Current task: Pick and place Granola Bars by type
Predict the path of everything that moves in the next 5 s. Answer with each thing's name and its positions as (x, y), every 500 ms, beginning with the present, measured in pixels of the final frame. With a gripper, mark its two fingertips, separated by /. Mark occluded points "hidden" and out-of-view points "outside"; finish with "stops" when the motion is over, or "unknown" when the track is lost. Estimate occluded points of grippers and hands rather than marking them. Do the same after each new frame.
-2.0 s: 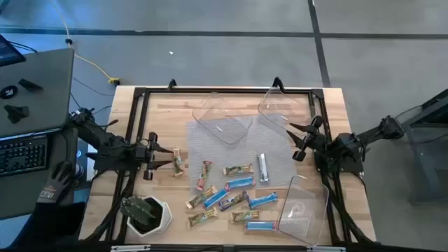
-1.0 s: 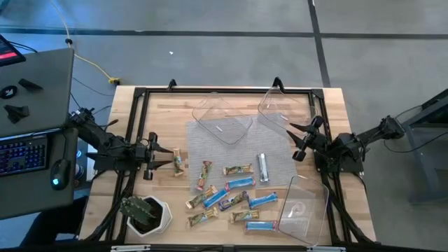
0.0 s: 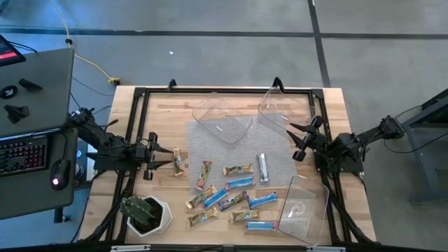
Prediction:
robot's left gripper: (173, 154)/(173, 162) (173, 154)/(173, 162) (173, 154)/(173, 162) (173, 154)/(173, 162) (173, 154)/(173, 162) (170, 156)/(169, 164) (166, 148)/(165, 157) (160, 122)/(163, 130) (158, 117)/(162, 124) (174, 127)/(179, 134) (170, 134)/(176, 137)

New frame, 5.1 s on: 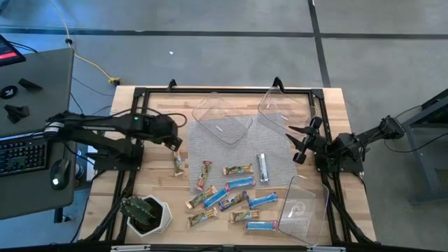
green and gold granola bar: (178, 162) (178, 162) (178, 162) (178, 162) (178, 161) (178, 158) hidden (219, 115) (222, 124) stops
robot's left gripper: (168, 136)/(174, 140) (169, 147)/(176, 150) (172, 151)/(178, 153) (172, 154)/(179, 155) (176, 158)/(183, 158) (182, 154)/(184, 155) (205, 125)/(207, 126) (223, 114)/(224, 115) (223, 117)/(226, 121) (230, 101)/(234, 108) (218, 96)/(221, 104)
robot's right gripper: (286, 134)/(288, 128) (284, 135)/(286, 130) (284, 136)/(286, 130) (284, 136)/(286, 130) (284, 136)/(286, 130) (284, 136)/(286, 130) (283, 136)/(286, 130) (283, 136)/(286, 130) (283, 137)/(285, 131) (279, 142)/(280, 136) (248, 159)/(249, 153)

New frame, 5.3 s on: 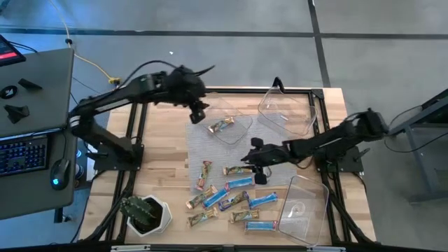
green and gold granola bar: (238, 169) (238, 169) (238, 169) (238, 169) (238, 169) (237, 171) (231, 167) (226, 129) (227, 121) (229, 123) (232, 125)
robot's left gripper: (206, 96)/(209, 105) (198, 108)/(200, 117) (198, 108)/(201, 116) (198, 108)/(201, 116) (198, 108)/(201, 116) (198, 108)/(201, 116) (198, 108)/(201, 117) (198, 108)/(201, 116) (198, 108)/(201, 117) (197, 109)/(200, 117) (194, 112)/(197, 120)
robot's right gripper: (241, 167)/(241, 161) (238, 171)/(238, 166) (236, 164)/(235, 159) (236, 171)/(235, 164) (236, 172)/(235, 163) (236, 173)/(235, 165) (231, 171)/(230, 169) (220, 124)/(221, 120) (225, 120)/(225, 118) (218, 123)/(218, 119) (230, 151)/(228, 144)

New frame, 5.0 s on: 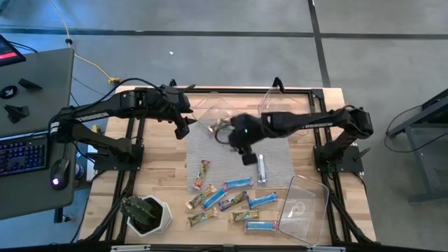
blue snack bar: (238, 183) (238, 183) (238, 183) (238, 183) (238, 183) (238, 183) (237, 183) (238, 173) (264, 139) (285, 114) (286, 118)
robot's right gripper: (230, 151)/(228, 144) (237, 179)/(236, 173) (238, 188)/(236, 182) (234, 184)/(233, 177) (234, 186)/(232, 179) (237, 187)/(236, 178) (238, 186)/(237, 179) (237, 174)/(236, 170) (270, 124)/(272, 121) (284, 116)/(287, 113) (287, 117)/(289, 115)

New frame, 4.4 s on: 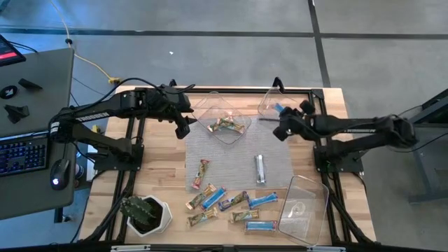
blue snack bar: (284, 113) (286, 117) (288, 121) stops
robot's left gripper: (194, 111)/(197, 119) (194, 111)/(197, 119) (194, 111)/(197, 119) (193, 119)/(197, 126) (192, 151)/(197, 156) (197, 166)/(201, 171) (201, 169)/(206, 174) (201, 173)/(206, 179) (199, 178)/(204, 184) (202, 177)/(206, 182) (212, 174)/(213, 175)
robot's right gripper: (283, 114)/(286, 112) (286, 117)/(288, 115) (286, 116)/(291, 112) (259, 112)/(262, 105) (257, 115)/(259, 108) (257, 116)/(259, 109) (257, 115)/(259, 108) (256, 120)/(258, 113) (251, 125)/(252, 118) stops

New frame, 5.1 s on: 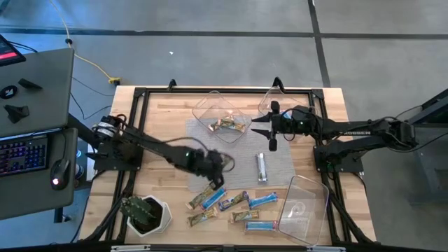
red and green granola bar: hidden (258, 108) (268, 107) (275, 106) (273, 106) (273, 109) (272, 112) (272, 113) (272, 110) stops
robot's left gripper: (218, 168)/(220, 170) (250, 116)/(251, 118) (271, 102)/(272, 104) (273, 108)/(274, 110) (272, 105)/(273, 107) (270, 103)/(272, 104) (272, 104)/(273, 106) (272, 99)/(275, 105) (248, 83)/(251, 90) (224, 87)/(227, 94) (223, 89)/(226, 96)
robot's right gripper: (251, 128)/(252, 121) (269, 122)/(272, 115) (283, 106)/(289, 101) (280, 109)/(286, 104) (278, 113)/(283, 108) (276, 116)/(280, 111) (276, 117)/(280, 112) (276, 120)/(280, 114) (269, 149)/(268, 141) (265, 168)/(261, 163) (262, 168)/(257, 164)

